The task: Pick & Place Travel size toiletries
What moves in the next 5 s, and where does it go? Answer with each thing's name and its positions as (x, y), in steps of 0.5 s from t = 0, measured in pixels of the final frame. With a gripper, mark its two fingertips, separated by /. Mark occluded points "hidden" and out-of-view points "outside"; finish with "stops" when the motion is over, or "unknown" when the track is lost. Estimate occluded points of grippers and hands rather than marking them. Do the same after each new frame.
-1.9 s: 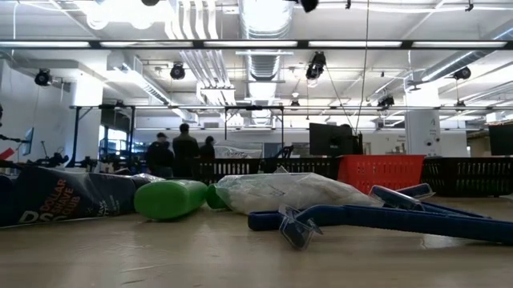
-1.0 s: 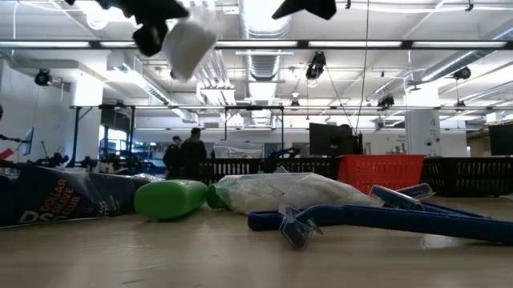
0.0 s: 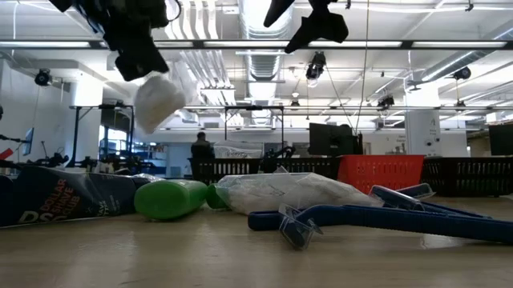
clear vanity pack bag: (163, 98) (136, 139) (119, 166) (117, 173) (115, 180) hidden hidden (120, 171) (140, 136) (216, 82) (236, 110)
robot's left gripper: (165, 68)/(165, 68) (145, 114)/(145, 114) (122, 155)/(122, 155) (129, 132)/(130, 122) (141, 142)/(142, 139) (127, 177)/(131, 171) (107, 196)/(111, 182) (106, 190)/(106, 188) (146, 130)/(146, 129) (207, 80)/(208, 79) (222, 103)/(223, 103)
robot's right gripper: (268, 28)/(287, 53) (274, 44)/(292, 64) (274, 45)/(291, 64) (272, 45)/(293, 67) (271, 44)/(294, 68) (270, 43)/(294, 68) (271, 45)/(295, 69) (274, 53)/(298, 76) (272, 47)/(293, 66) (280, 33)/(304, 51) (293, 44)/(321, 59)

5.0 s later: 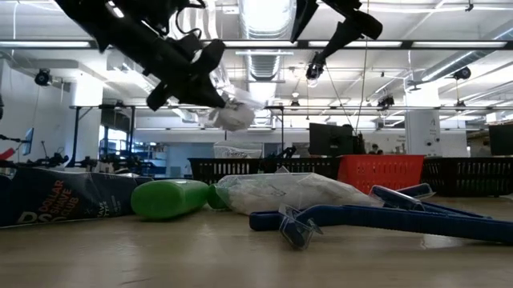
clear vanity pack bag: (236, 110) (239, 129) (239, 145) (237, 145) (236, 150) stops
robot's left gripper: (222, 103)/(223, 103) (226, 126)/(227, 126) (222, 141)/(226, 141) (219, 138)/(230, 136) (217, 148)/(228, 146) (213, 148)/(223, 147) (208, 152)/(218, 151) (191, 149)/(200, 148) (171, 128)/(181, 125) (167, 123)/(176, 119) (167, 123)/(176, 119)
robot's right gripper: (293, 44)/(321, 59) (294, 45)/(320, 59) (295, 46)/(322, 60) (295, 46)/(323, 61) (275, 69)/(295, 85) (259, 98)/(271, 105) (256, 131)/(262, 134) (248, 136)/(253, 138) (245, 144)/(249, 146) (248, 151)/(249, 151) (245, 136)/(245, 136)

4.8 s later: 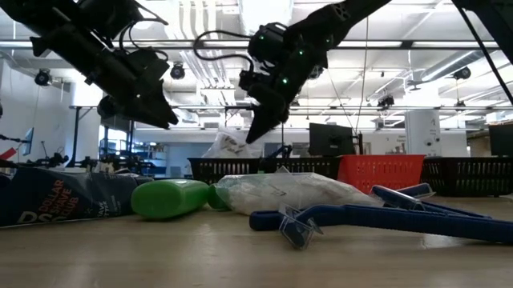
clear vanity pack bag: (233, 150) (237, 151) (236, 156) (232, 162) stops
clear vanity pack bag: (119, 186) (119, 186) (119, 186) (119, 186) (119, 186) (119, 186) (119, 186) (117, 181) (111, 169) (151, 104) (162, 56)
green travel bottle: (170, 199) (170, 199) (170, 199) (170, 199) (170, 199) (170, 199) (172, 199) (178, 199) stops
robot's left gripper: (167, 123)/(176, 119) (168, 123)/(177, 119) (169, 122)/(178, 118) (170, 125)/(178, 119) (130, 148)/(128, 133) (92, 177)/(95, 160) (103, 199)/(107, 182) (114, 188)/(113, 183) (100, 160)/(100, 160) (128, 90)/(128, 90) (141, 45)/(141, 45)
robot's right gripper: (247, 141)/(247, 141) (252, 142)/(252, 142) (242, 138)/(242, 137) (243, 139)/(246, 137) (252, 107)/(261, 111) (254, 99)/(270, 111) (255, 100)/(272, 112) (260, 106)/(274, 115) (259, 106)/(273, 115) (237, 87)/(257, 104) (214, 38)/(231, 65)

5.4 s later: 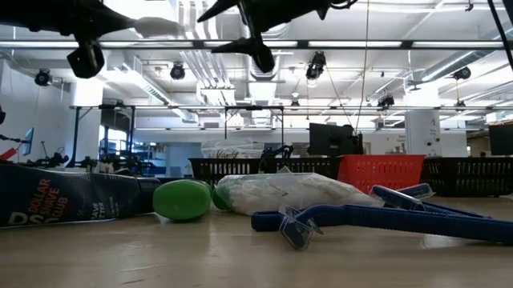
clear vanity pack bag: (160, 28) (163, 25) (173, 25) (176, 23) (182, 31) (204, 71) (231, 102) (238, 132) (236, 145) (233, 157) (232, 154)
robot's left gripper: (142, 35)/(142, 35) (144, 32)/(144, 32) (158, 30)/(158, 30) (159, 31)/(159, 31) (163, 40)/(163, 38) (156, 75)/(160, 53) (140, 101)/(148, 76) (140, 104)/(149, 80) (139, 107)/(148, 83) stops
robot's right gripper: (198, 23)/(210, 50) (195, 10)/(205, 41) (192, 8)/(201, 36) (194, 14)/(200, 31) (198, 26)/(198, 26) (215, 51)/(215, 51) (244, 84)/(244, 84) (244, 111)/(244, 111) (240, 126)/(240, 126) (235, 142)/(235, 142) (231, 138)/(232, 138)

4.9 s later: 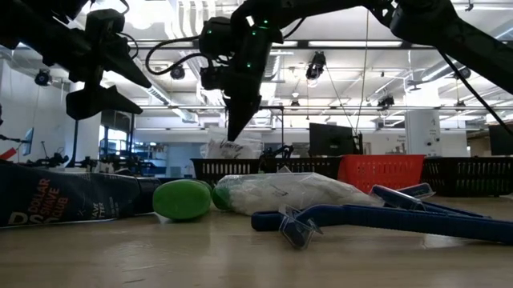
clear vanity pack bag: (232, 153) (229, 163) stops
clear vanity pack bag: (293, 194) (293, 194) (293, 194) (293, 194) (293, 194) (293, 194) (293, 194) (290, 195) (279, 195) (278, 195) (215, 202)
blue disposable razor: (337, 213) (337, 213) (337, 213) (337, 213) (337, 213) (337, 213) (337, 213) (336, 213) (333, 214) (333, 214) (326, 217)
robot's left gripper: (139, 110)/(149, 86) (139, 109)/(149, 86) (139, 109)/(149, 86) (139, 109)/(146, 86) (137, 110)/(143, 85) (138, 127)/(142, 98) (170, 112)/(170, 74) (220, 121)/(221, 89) (213, 152)/(207, 125) (201, 155)/(190, 128) (186, 158)/(171, 130)
robot's right gripper: (232, 138)/(232, 139) (231, 133)/(234, 134) (232, 68)/(240, 80) (209, 42)/(221, 61) (293, 81)/(306, 100) (342, 108)/(359, 138) (326, 160)/(344, 183) (329, 180)/(339, 196) (282, 158)/(292, 176) (316, 178)/(326, 190) (223, 170)/(233, 182)

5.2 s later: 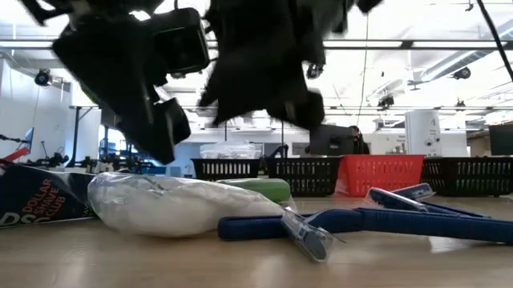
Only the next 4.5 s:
clear vanity pack bag: (184, 206) (184, 206) (184, 206) (178, 205) (175, 205) (172, 204) (168, 203) (192, 189) (235, 167) (260, 132)
navy shave butter tube: (63, 196) (63, 196) (63, 196) (61, 196) (53, 195) stops
blue disposable razor: (399, 226) (399, 226) (399, 226) (400, 226) (402, 228) (403, 228) (403, 228) (414, 229) (431, 230) (445, 231)
robot's left gripper: (170, 159)/(150, 129) (160, 163)/(138, 135) (199, 142)/(196, 111) (159, 206)/(164, 173) (156, 228)/(164, 200) (149, 234)/(154, 210) (146, 232)/(148, 209) (165, 214)/(170, 183) (184, 34)/outside (200, 69)/(208, 36)
robot's right gripper: (203, 110)/(211, 123) (274, 123)/(290, 142) (326, 122)/(347, 144) (313, 117)/(326, 147) (309, 136)/(328, 179) (255, 150)/(283, 196) (239, 157)/(261, 187) (251, 167)/(251, 168) (287, 104)/(287, 104) (284, 78)/(284, 78)

